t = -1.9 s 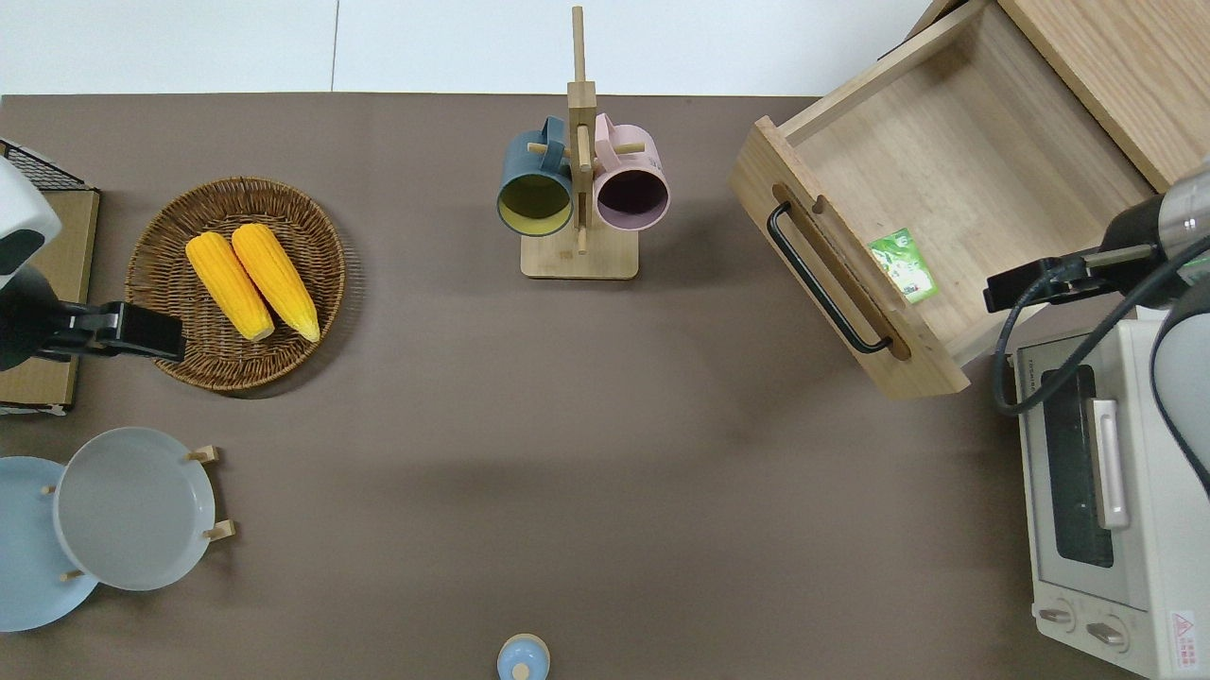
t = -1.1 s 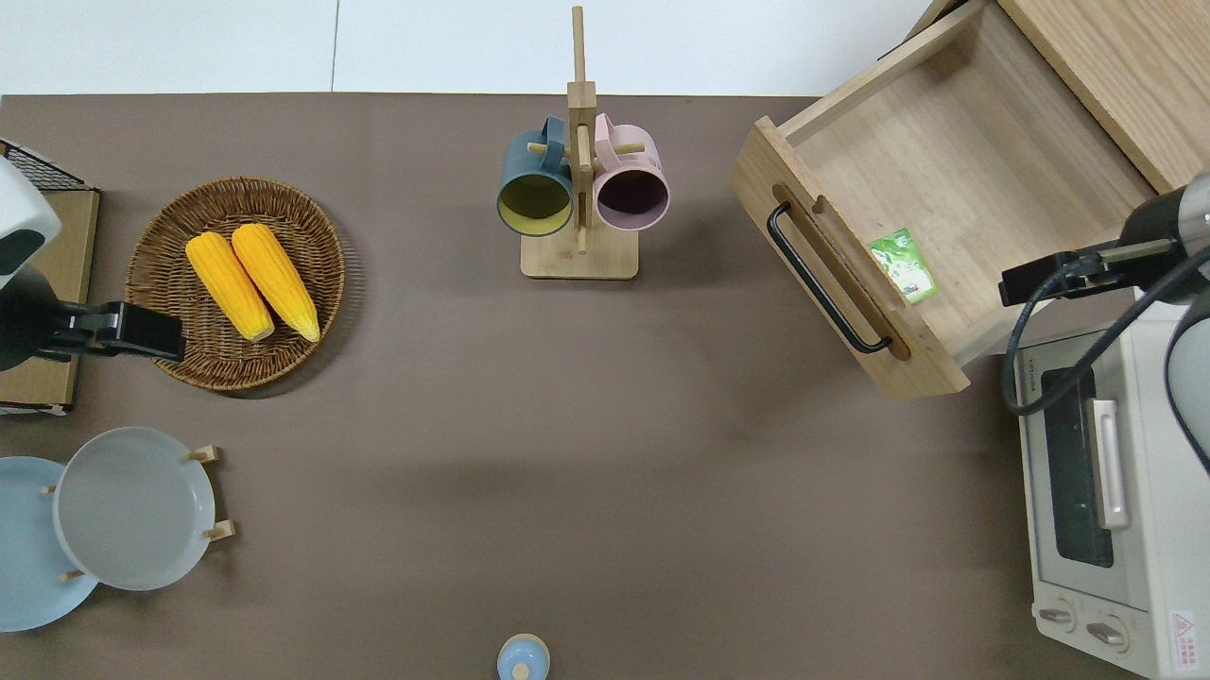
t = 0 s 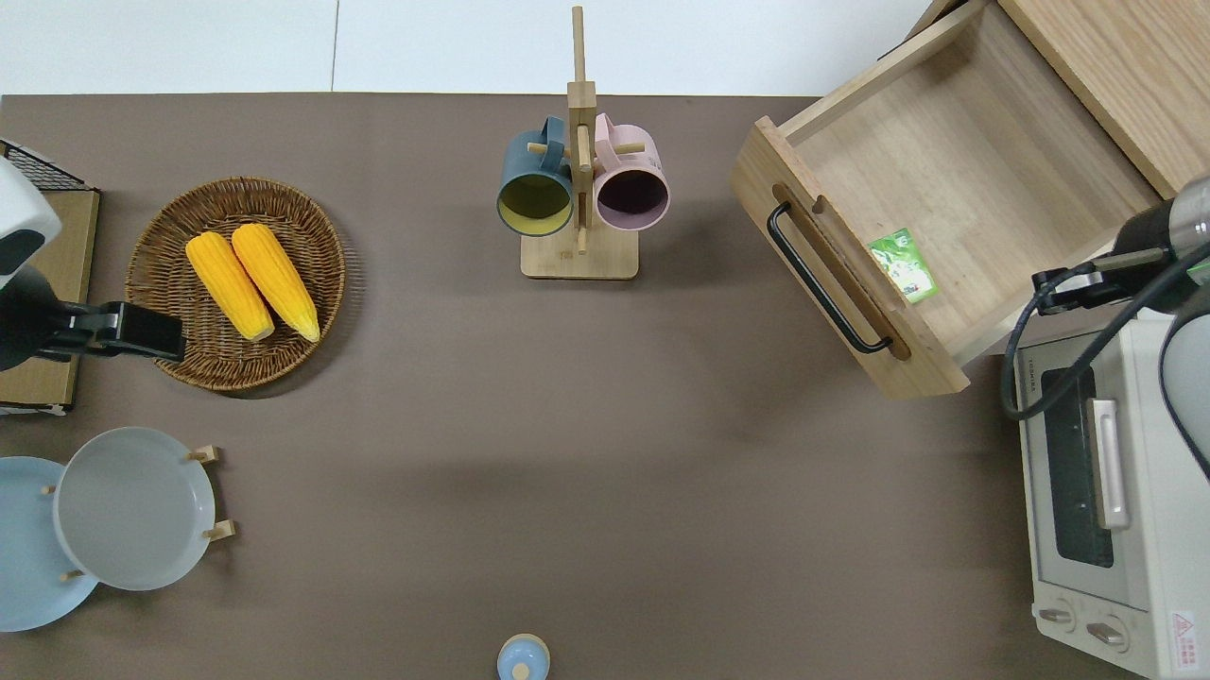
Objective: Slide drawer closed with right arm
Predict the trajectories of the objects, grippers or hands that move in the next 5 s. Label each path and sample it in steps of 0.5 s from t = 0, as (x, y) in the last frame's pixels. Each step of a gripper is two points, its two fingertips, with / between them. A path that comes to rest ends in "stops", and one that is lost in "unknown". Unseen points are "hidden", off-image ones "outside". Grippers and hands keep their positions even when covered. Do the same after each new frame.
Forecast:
wooden drawer with black handle: (938, 208) (938, 208) (938, 208) (938, 208) (938, 208) (938, 208) (938, 208) (938, 208) (938, 208) (949, 200) (967, 187)
right gripper: (1034, 281)/(1040, 304) (1022, 291)/(1027, 313) (1010, 300)/(1013, 321) (897, 318)/(899, 338) (810, 326)/(806, 345) (794, 319)/(799, 335) (797, 308)/(806, 321) (819, 284)/(829, 298) (826, 271)/(835, 284) (838, 257)/(848, 271) (859, 243)/(868, 256)

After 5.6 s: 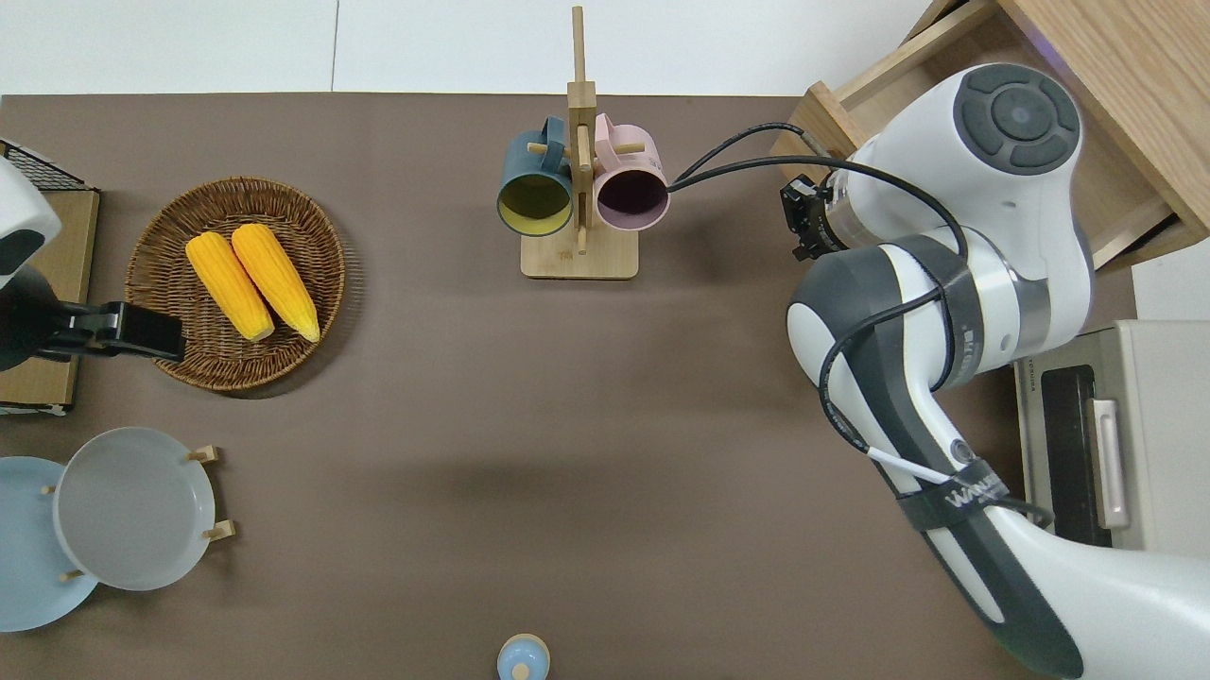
wooden drawer with black handle: (989, 172) (1033, 142) (1063, 122) (1085, 107) (1102, 96) (1115, 88) (1121, 84) stops
right gripper: (883, 225)/(892, 238) (931, 196)/(940, 210) (964, 178)/(973, 191) (991, 165)/(1001, 178) (1015, 157)/(1024, 170) (1033, 153)/(1043, 166) (1039, 151)/(1049, 164) (1036, 156)/(1045, 169) (995, 178)/(1005, 191) (977, 207)/(985, 221) (972, 240)/(979, 257)

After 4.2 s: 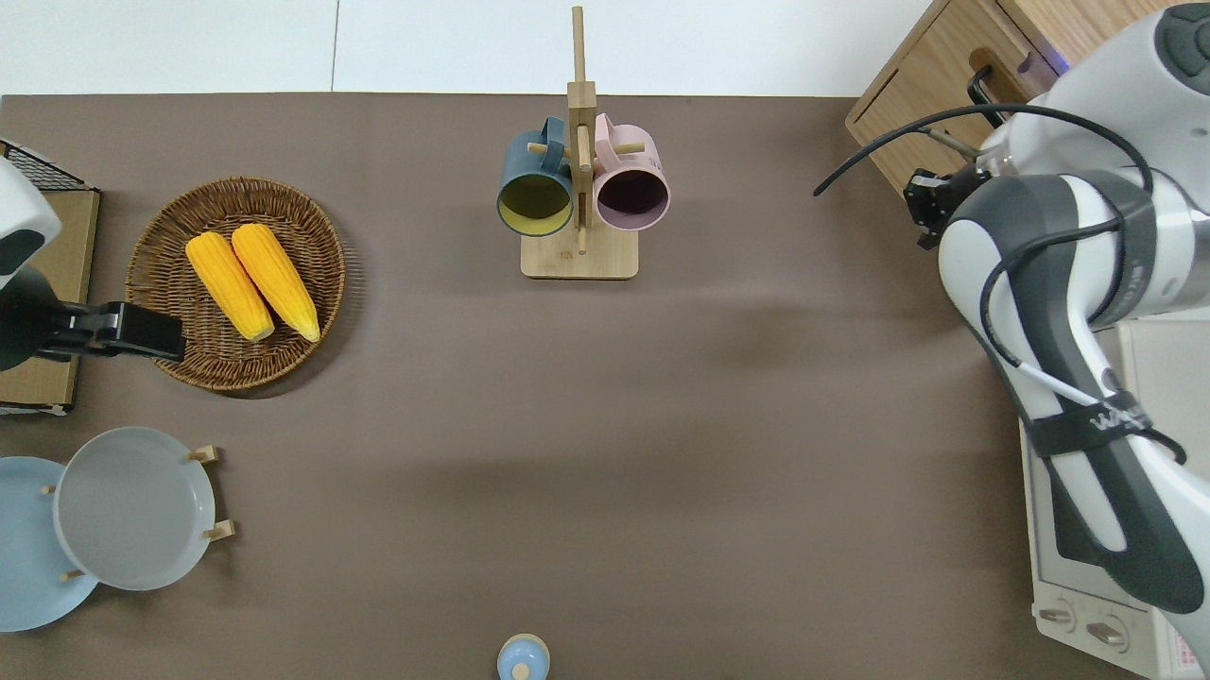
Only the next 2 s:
right gripper: (979, 187)/(989, 200) (975, 220)/(983, 236) (970, 253)/(976, 271) (964, 276)/(969, 295) (957, 292)/(962, 312)

